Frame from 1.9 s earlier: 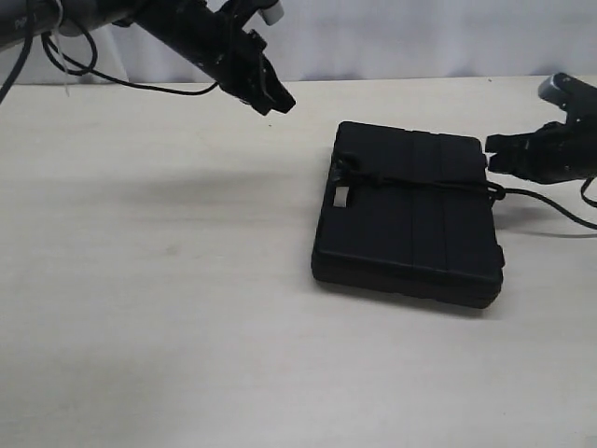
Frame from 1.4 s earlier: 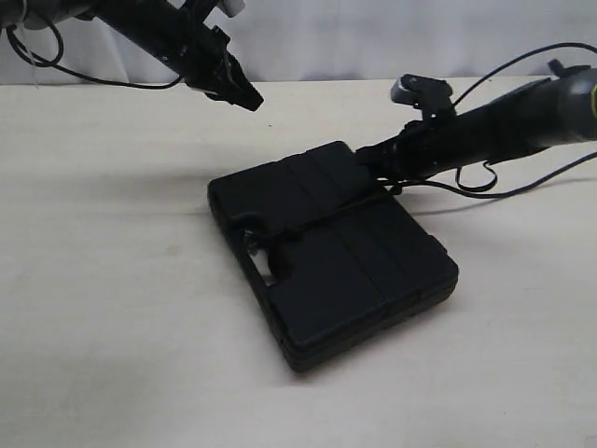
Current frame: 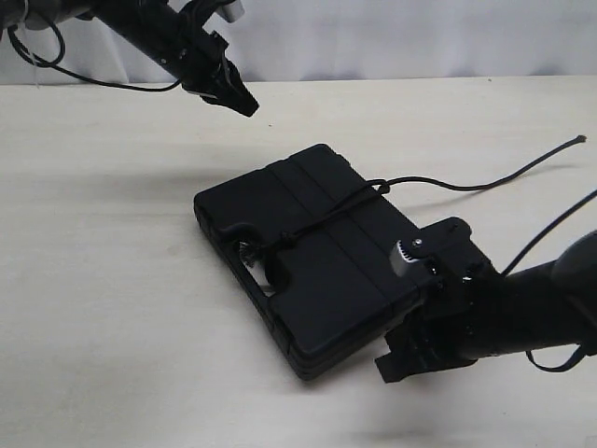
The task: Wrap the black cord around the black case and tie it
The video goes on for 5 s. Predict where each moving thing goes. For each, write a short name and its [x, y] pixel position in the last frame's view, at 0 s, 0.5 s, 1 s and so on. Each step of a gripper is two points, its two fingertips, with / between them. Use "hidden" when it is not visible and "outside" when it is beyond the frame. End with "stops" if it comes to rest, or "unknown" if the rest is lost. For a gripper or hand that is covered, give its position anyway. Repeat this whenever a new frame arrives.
black plastic case: [322, 259] [290, 220] [265, 194] stops
black cord: [388, 183] [362, 154] [341, 134] stops
robot's left gripper: [254, 111]/[254, 111] [254, 111]/[254, 111] [243, 102]/[243, 102] outside outside outside outside outside outside outside outside
robot's right gripper: [393, 343]/[396, 341] [353, 294]/[356, 293] [331, 232]/[333, 231] [401, 136]/[405, 135] [557, 41]/[562, 40] outside stops

